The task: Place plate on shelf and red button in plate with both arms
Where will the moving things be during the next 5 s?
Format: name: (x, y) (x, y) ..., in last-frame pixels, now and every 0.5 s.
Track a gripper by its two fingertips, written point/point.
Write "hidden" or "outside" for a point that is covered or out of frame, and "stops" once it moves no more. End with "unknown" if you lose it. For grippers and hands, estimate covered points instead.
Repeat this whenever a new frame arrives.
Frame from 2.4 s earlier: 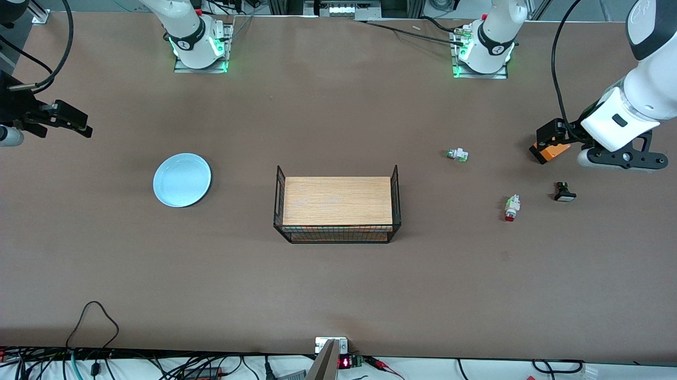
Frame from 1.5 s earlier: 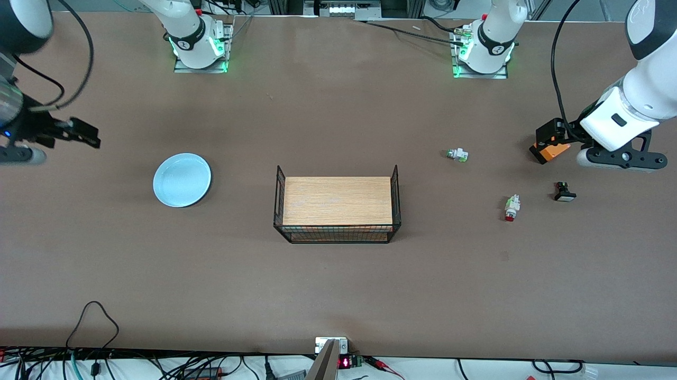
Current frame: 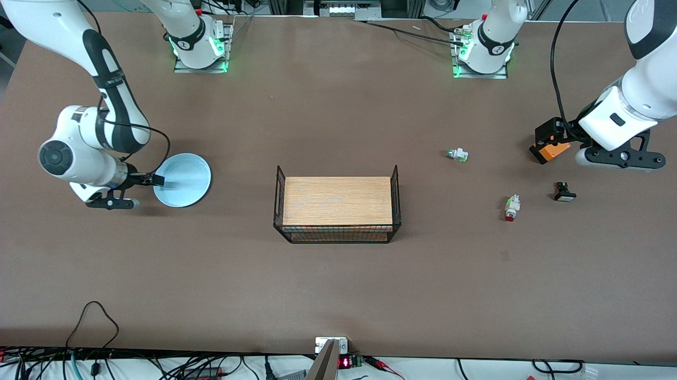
light blue plate: (182, 179) (182, 179) (186, 179) (182, 169) (174, 159) (196, 160) (251, 153) (298, 162) (328, 173) (330, 180) (329, 185)
robot's right gripper: (132, 182)/(160, 184) (146, 180)/(167, 180) (159, 177)/(161, 177) (155, 167)/(156, 167) (142, 153)/(143, 153) (160, 145)/(161, 145) (224, 127)/(225, 127) (283, 134)/(284, 134) (308, 146)/(308, 147) (310, 155)/(310, 156) (309, 160)/(309, 160)

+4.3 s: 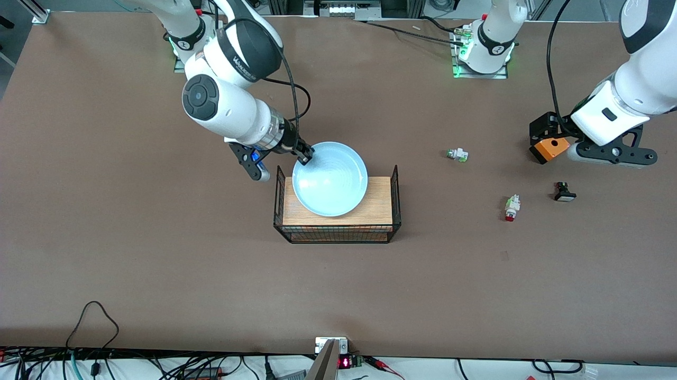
red button with white body: (512, 208) (512, 208) (512, 208) (512, 208) (512, 208) (512, 208) (512, 208) (511, 208) (509, 209) (461, 190) hidden
robot's left gripper: (533, 141)/(574, 147) (531, 141)/(572, 146) (530, 141)/(571, 146) (530, 139)/(571, 144) (521, 152)/(559, 157) (503, 191)/(533, 201) (497, 197)/(524, 207) (501, 203)/(519, 211) (506, 205)/(515, 209) (469, 184)/(480, 189) (356, 147)/(368, 149)
robot's right gripper: (310, 152)/(310, 152) (310, 159)/(310, 159) (308, 163)/(308, 164) (302, 158)/(314, 171) (264, 149)/(290, 165) (154, 164)/(189, 171) (78, 171)/(118, 172) (35, 152)/(78, 154) (46, 136)/(87, 138) (49, 133)/(91, 134) (49, 133)/(91, 134)

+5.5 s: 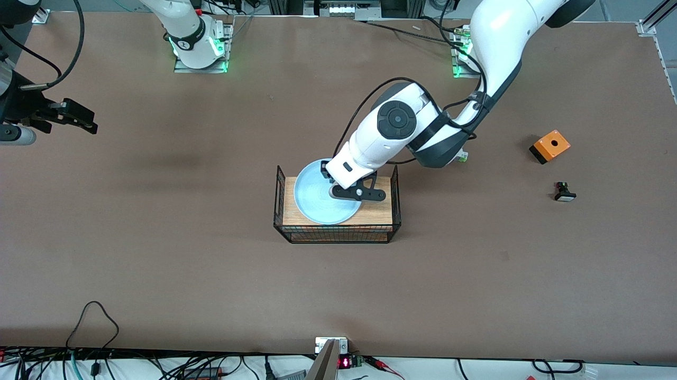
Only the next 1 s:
robot's left gripper: (331, 179)/(343, 180) (338, 177)/(371, 179) (441, 153)/(480, 154)

